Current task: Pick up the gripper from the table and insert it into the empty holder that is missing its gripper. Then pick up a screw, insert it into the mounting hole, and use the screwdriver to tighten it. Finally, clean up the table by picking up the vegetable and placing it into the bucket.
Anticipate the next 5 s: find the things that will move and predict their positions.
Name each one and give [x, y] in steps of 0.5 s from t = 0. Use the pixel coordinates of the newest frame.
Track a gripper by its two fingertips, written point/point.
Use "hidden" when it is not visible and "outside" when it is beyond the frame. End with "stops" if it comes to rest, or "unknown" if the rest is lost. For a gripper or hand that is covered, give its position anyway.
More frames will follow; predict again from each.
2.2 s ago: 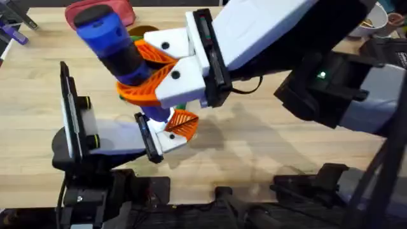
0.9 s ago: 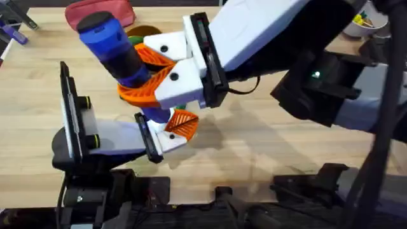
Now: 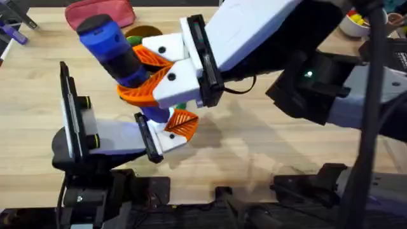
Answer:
blue electric screwdriver: [127, 70] [107, 39] [182, 37] [262, 34] [288, 49] [283, 60] [278, 72] stops
left gripper: [198, 116]/[198, 118] [198, 116]/[198, 118] [198, 116]/[198, 118] [198, 116]/[198, 118] [198, 116]/[198, 118] [198, 116]/[198, 118] [198, 116]/[198, 118] [198, 116]/[198, 118] [198, 116]/[198, 118] [196, 114]/[198, 118] [185, 100]/[198, 115]
right gripper: [118, 90]/[121, 57] [82, 47]/[92, 8] [161, 36]/[171, 12] [243, 34]/[256, 15] [272, 56]/[283, 35] [271, 69]/[279, 51] [270, 81]/[274, 66] [270, 78]/[275, 59] [271, 64]/[277, 42] [273, 51]/[282, 29] [284, 72]/[293, 58]

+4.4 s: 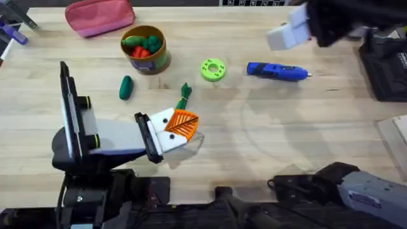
green toy bean bundle: [183, 98] [183, 98] [183, 98] [183, 98] [183, 98] [183, 98] [183, 98] [183, 98] [182, 97] [171, 81] [139, 38]
left gripper: [198, 116]/[198, 118] [187, 103]/[198, 116] [176, 89]/[198, 114] [144, 67]/[181, 89] [126, 61]/[162, 73] [135, 74]/[174, 84] [160, 85]/[198, 95] [168, 92]/[197, 100] [176, 98]/[187, 101] [165, 82]/[177, 85] [132, 38]/[145, 40]
right gripper: [271, 46]/[280, 23] [281, 68]/[290, 52] [292, 89]/[301, 82] [297, 97]/[306, 94] stops

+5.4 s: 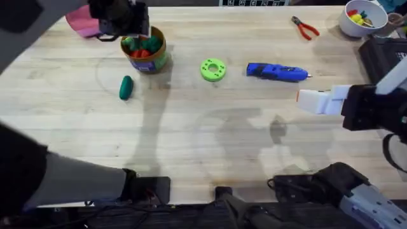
green toy bean bundle: [137, 37] [144, 42] stops
dark green toy cucumber: [126, 88] [126, 88] [126, 88] [126, 88] [126, 88] [126, 88] [127, 88] [127, 84] [114, 60] [129, 17] [146, 41]
left gripper: [130, 36]/[143, 38] [119, 39]/[157, 42] [78, 49]/[128, 49] [79, 74]/[124, 72] [91, 84]/[132, 86] [104, 89]/[140, 95] [116, 90]/[140, 96] [120, 88]/[133, 91] [107, 63]/[120, 67] [123, 22]/[137, 26] [125, 33]/[152, 43]

